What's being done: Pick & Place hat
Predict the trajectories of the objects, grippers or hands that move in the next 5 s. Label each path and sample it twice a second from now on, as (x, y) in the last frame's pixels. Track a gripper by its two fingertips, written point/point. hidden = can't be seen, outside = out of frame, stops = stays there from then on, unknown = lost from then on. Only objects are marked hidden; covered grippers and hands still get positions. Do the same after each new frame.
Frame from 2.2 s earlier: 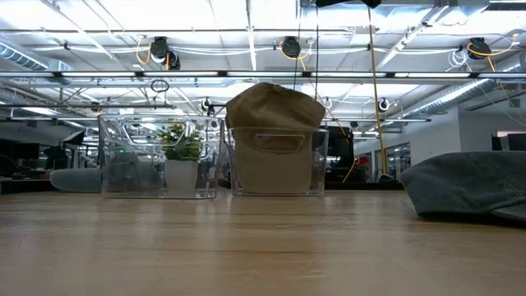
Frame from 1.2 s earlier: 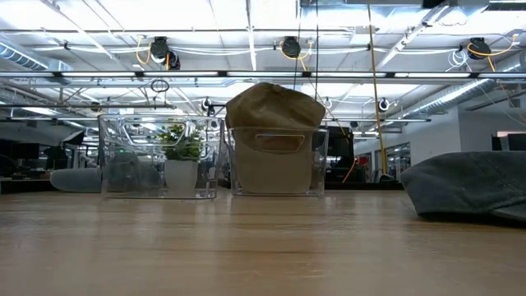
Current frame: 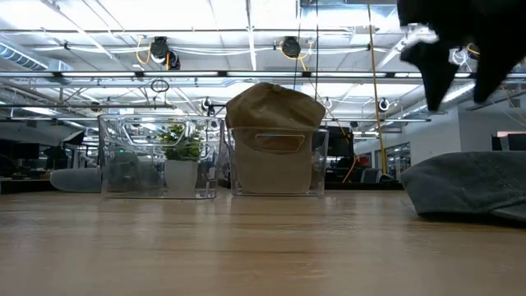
dark gray baseball cap: (477, 186) (477, 186) (477, 186) (477, 186) (469, 158) (428, 124) (366, 88) (328, 57) (306, 28) (284, 0) hidden
robot's right gripper: (479, 82)/(437, 93) (489, 138)/(454, 147) (494, 165)/(461, 173) (476, 169)/(474, 170) (450, 126)/(450, 126) (412, 70)/(412, 70) (376, 29)/(376, 29) outside outside outside outside

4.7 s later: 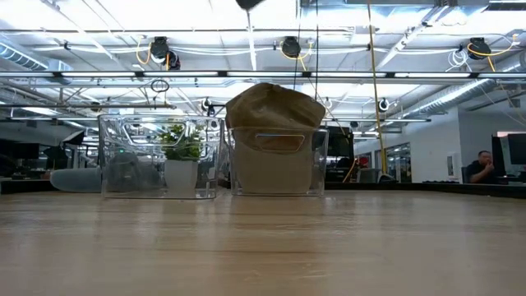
dark gray baseball cap: (267, 0) hidden hidden hidden (238, 0) (237, 0) (233, 0) (232, 0) hidden hidden (131, 8)

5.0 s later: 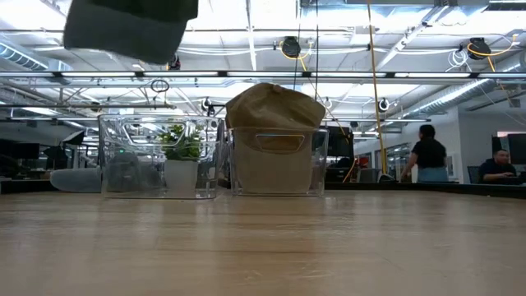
dark gray baseball cap: (131, 8) (145, 15) (168, 27) (176, 46) (179, 55) (186, 82) (191, 110) (190, 128) (188, 137) stops
robot's left gripper: outside outside outside outside (189, 4)/(188, 4) (200, 30)/(199, 30) (203, 57)/(202, 57) (199, 85)/(199, 86) (196, 91)/(196, 92) (190, 60)/(191, 52) (186, 95)/(184, 87)

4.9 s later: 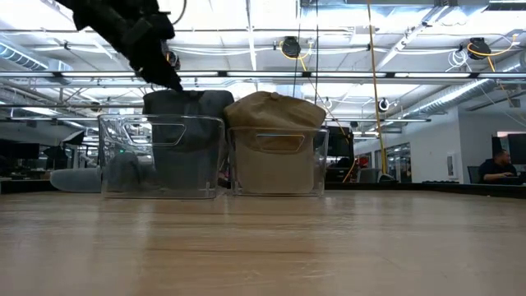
robot's left gripper: (182, 88)/(180, 80) (195, 112)/(195, 112) (192, 131)/(193, 130) (188, 68)/(188, 65) (172, 14)/(171, 10) outside outside outside outside outside outside

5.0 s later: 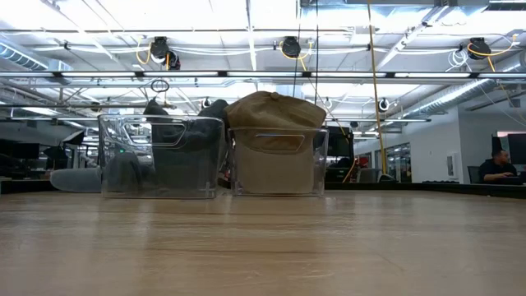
dark olive baseball cap: hidden hidden hidden (0, 183) (0, 174) (39, 102) (84, 42) (140, 0) (169, 0) (176, 0) (184, 0)
robot's left gripper: outside outside outside outside outside (44, 68)/(44, 68) outside outside outside outside outside

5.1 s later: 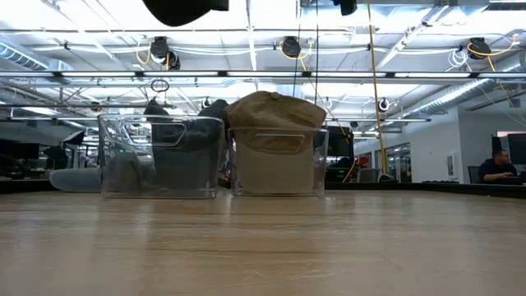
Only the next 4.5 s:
dark olive baseball cap: (187, 0) (202, 0) (210, 0) (226, 0) (261, 0) (263, 0) (290, 3) (316, 7) (284, 0) (288, 18)
robot's left gripper: outside outside outside outside outside outside outside (242, 2)/(240, 6) outside outside

